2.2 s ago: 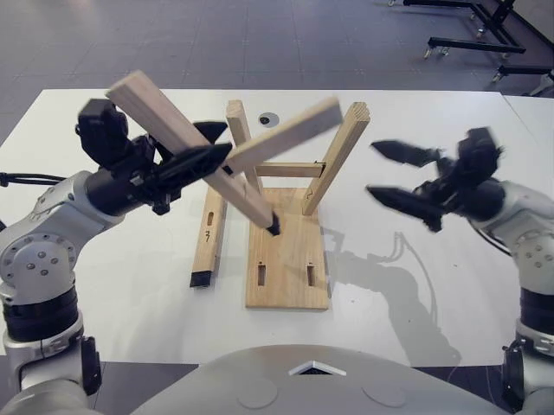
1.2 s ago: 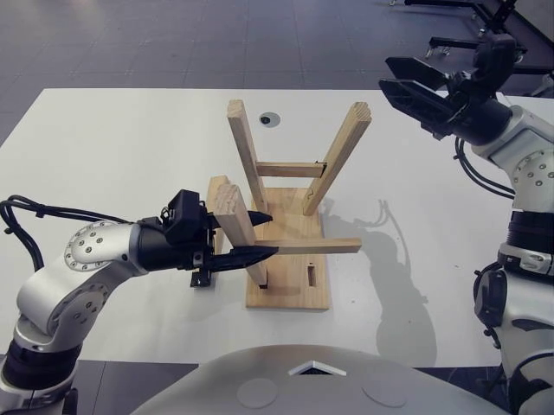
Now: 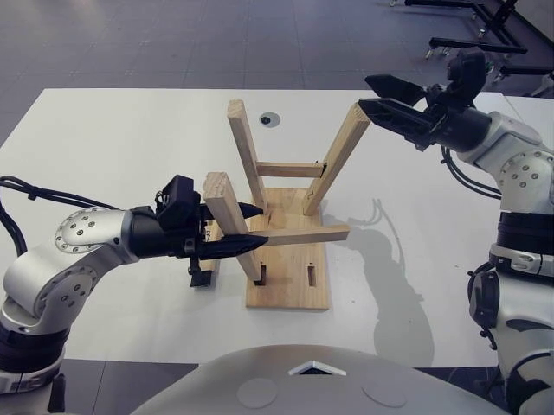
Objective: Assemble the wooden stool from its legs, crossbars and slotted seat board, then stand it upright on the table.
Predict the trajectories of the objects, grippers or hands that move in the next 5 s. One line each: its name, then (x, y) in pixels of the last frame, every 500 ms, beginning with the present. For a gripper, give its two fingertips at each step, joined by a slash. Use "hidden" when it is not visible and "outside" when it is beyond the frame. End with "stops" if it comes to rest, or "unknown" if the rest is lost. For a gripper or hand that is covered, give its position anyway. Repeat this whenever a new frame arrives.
wooden stool seat with two legs: (293, 210) (292, 210) (293, 207) (293, 201) (293, 196) stops
wooden leg with crossbar: (255, 227) (256, 229) (268, 235) (273, 242) (266, 238) (256, 233) (255, 234) stops
slotted wooden leg: (209, 231) (209, 231) (209, 231) (209, 231) (209, 231) (209, 231) (209, 231) (209, 231) (209, 231) (207, 228) (190, 217)
left gripper: (263, 211)/(268, 239) (265, 215)/(268, 242) (278, 223)/(282, 251) (279, 230)/(286, 260) (259, 232)/(269, 265) (239, 204)/(250, 251) (215, 192)/(229, 238) (193, 194)/(216, 220) (198, 205)/(225, 220) (201, 220)/(222, 233) (181, 214)/(201, 221)
right gripper: (364, 79)/(358, 101) (364, 79)/(357, 103) (360, 83)/(354, 105) (356, 87)/(351, 111) (358, 85)/(351, 109) (377, 95)/(364, 113) (388, 103)/(372, 118) (388, 104)/(370, 118) (381, 114)/(363, 128) stops

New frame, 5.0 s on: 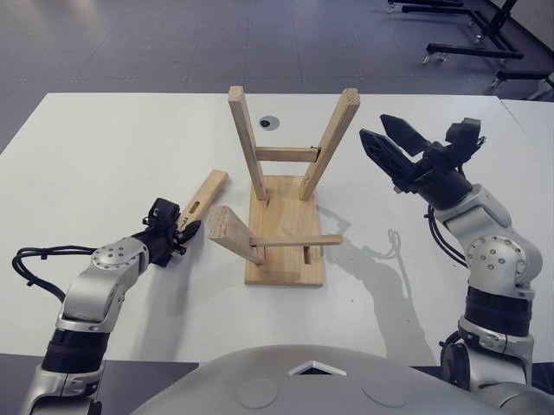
slotted wooden leg: (190, 217) (166, 195) (208, 48) (286, 73) (322, 89) (329, 93) (357, 81) (367, 134) (372, 179) (379, 213) (375, 215)
left gripper: (181, 214)/(201, 221) (158, 194)/(177, 199) (194, 49)/(223, 67) (245, 95)/(265, 123) (269, 118)/(285, 152) (272, 124)/(290, 156) (281, 112)/(296, 144) (204, 80)/(228, 109) (170, 78)/(196, 103) (169, 95)/(195, 118) (176, 103)/(202, 126)
right gripper: (380, 115)/(360, 130) (401, 92)/(381, 106) (403, 16)/(408, 42) (339, 16)/(355, 54) (305, 30)/(320, 65) (319, 53)/(329, 73) (350, 43)/(360, 67) (361, 104)/(364, 127) (367, 156)/(366, 181) (373, 189)/(381, 214) (367, 192)/(376, 219)

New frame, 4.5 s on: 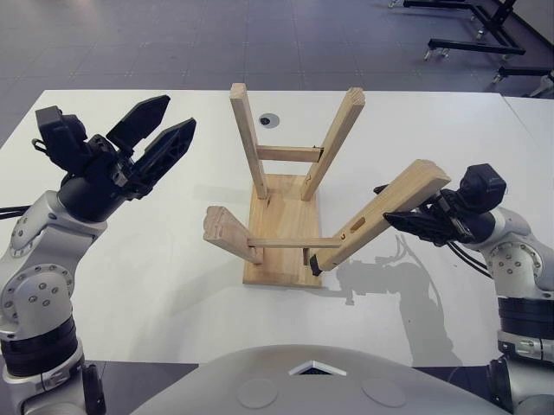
wooden stool seat with two legs: (290, 194) (289, 193) (287, 192) (284, 189) (284, 189) (280, 191) (280, 191) (278, 190) (275, 188) (271, 185) (268, 185)
wooden leg with crossbar: (249, 237) (248, 236) (247, 235) (241, 229) (241, 229) (238, 233) (237, 232) (236, 231) (235, 228) (233, 225) (230, 225)
slotted wooden leg: (380, 214) (375, 215) (370, 216) (362, 210) (358, 215) (357, 227) (355, 227) (350, 227) (345, 224) (339, 220) (336, 220)
left gripper: (169, 96)/(195, 119) (177, 103)/(203, 127) (185, 110)/(211, 134) (189, 112)/(214, 137) (190, 114)/(215, 139) (190, 115)/(214, 139) (191, 118)/(216, 141) (192, 119)/(216, 143) (198, 122)/(223, 146) (204, 124)/(229, 149) (204, 123)/(229, 149)
right gripper: (373, 190)/(383, 215) (367, 192)/(375, 219) (361, 193)/(367, 222) (354, 188)/(358, 213) (348, 196)/(350, 224) (347, 209)/(349, 241) (344, 208)/(346, 240) (340, 210)/(342, 241) (334, 207)/(336, 237) (329, 204)/(330, 233) (320, 196)/(321, 234)

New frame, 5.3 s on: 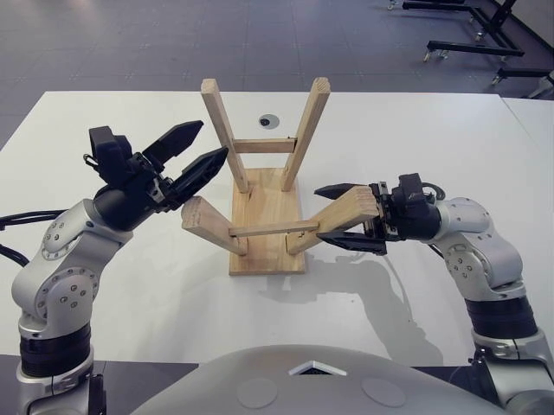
wooden stool seat with two legs: (267, 185) (267, 185) (267, 185) (267, 185) (267, 185) (267, 185) (267, 185) (267, 185) (278, 168) (287, 155) (287, 155)
wooden leg with crossbar: (228, 225) (228, 225) (228, 225) (228, 225) (228, 225) (228, 225) (228, 225) (228, 225) (225, 187) (222, 157) (222, 157)
slotted wooden leg: (335, 220) (335, 220) (335, 220) (335, 220) (335, 220) (335, 220) (335, 220) (335, 220) (318, 201) (304, 186) (304, 186)
left gripper: (203, 122)/(229, 148) (212, 81)/(249, 104) (221, 41)/(269, 60) (229, 0)/(290, 16) (176, 0)/(246, 8) (148, 208)/(164, 230) (210, 284)/(229, 310) (220, 267)/(238, 286) (210, 231)/(230, 245) (191, 188)/(217, 199) (141, 99)/(195, 111)
right gripper: (314, 192)/(316, 234) (337, 156)/(334, 199) (359, 120)/(353, 165) (382, 84)/(371, 130) (395, 61)/(383, 99) (407, 131)/(404, 168) (325, 256)/(332, 299) (303, 249)/(304, 284) (303, 230)/(299, 261) (312, 207)/(305, 236) (351, 166)/(348, 196)

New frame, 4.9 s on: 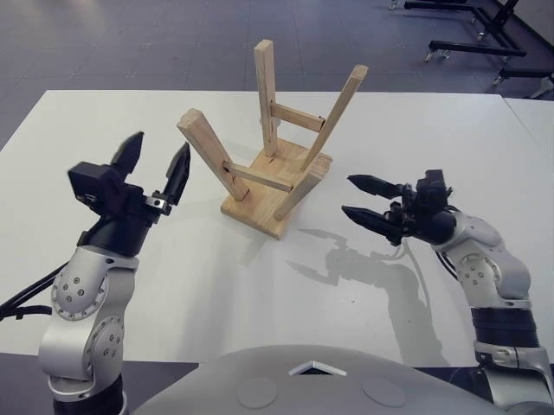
wooden leg with crossbar: (222, 157) (222, 157) (221, 157) (222, 157) (224, 156) (224, 156) (224, 156) (224, 156) (229, 159) (241, 167) (243, 169)
slotted wooden leg: (304, 186) (304, 186) (304, 186) (305, 185) (306, 185) (306, 184) (307, 183) (307, 183) (314, 184) (332, 184) (335, 184)
left gripper: (143, 131)/(188, 143) (176, 86)/(231, 103) (237, 119)/(278, 142) (239, 128)/(275, 151) (241, 135)/(273, 159) (243, 139)/(272, 167) (227, 97)/(268, 126) (164, 95)/(201, 108) (143, 94)/(177, 101) (186, 96)/(217, 108) (192, 101)/(221, 115)
right gripper: (347, 177)/(342, 207) (353, 132)/(359, 163) (350, 93)/(369, 124) (346, 100)/(365, 133) (343, 105)/(360, 140) (338, 108)/(353, 144) (348, 103)/(359, 136) (345, 124)/(355, 159) (345, 135)/(353, 170) (349, 129)/(356, 164) (374, 124)/(378, 158)

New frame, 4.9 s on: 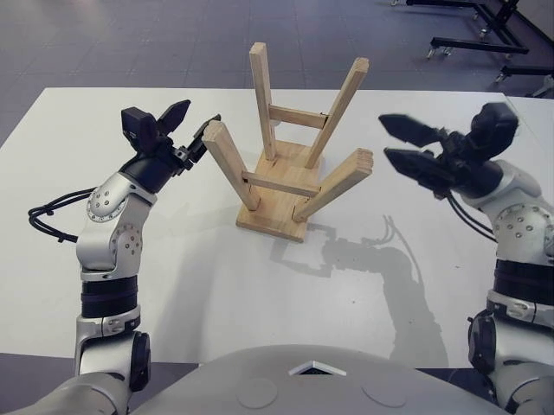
wooden stool seat with two legs: (288, 156) (288, 156) (288, 156) (289, 156) (291, 156) (296, 156) (299, 156) stops
wooden leg with crossbar: (243, 169) (243, 169) (243, 169) (243, 168) (246, 167) (253, 167) (260, 169) (260, 169) (259, 168) (257, 168) (255, 167)
slotted wooden leg: (335, 184) (335, 184) (335, 184) (334, 184) (333, 184) (338, 183) (346, 182) (346, 182) (346, 183) (342, 184) (339, 186)
left gripper: (190, 100)/(220, 114) (198, 102)/(228, 118) (176, 91)/(208, 106) (176, 94)/(211, 106) (194, 104)/(228, 120) (169, 79)/(206, 99) (124, 27)/(171, 43) (233, 48)/(270, 70) (230, 45)/(267, 68) (207, 42)/(246, 61) (183, 38)/(226, 54)
right gripper: (378, 118)/(383, 151) (357, 149)/(357, 183) (372, 146)/(365, 178) (368, 141)/(362, 176) (362, 141)/(356, 176) (382, 101)/(377, 140) (408, 36)/(404, 83) (337, 80)/(340, 127) (359, 58)/(362, 99) (366, 70)/(357, 98) (374, 81)/(351, 96)

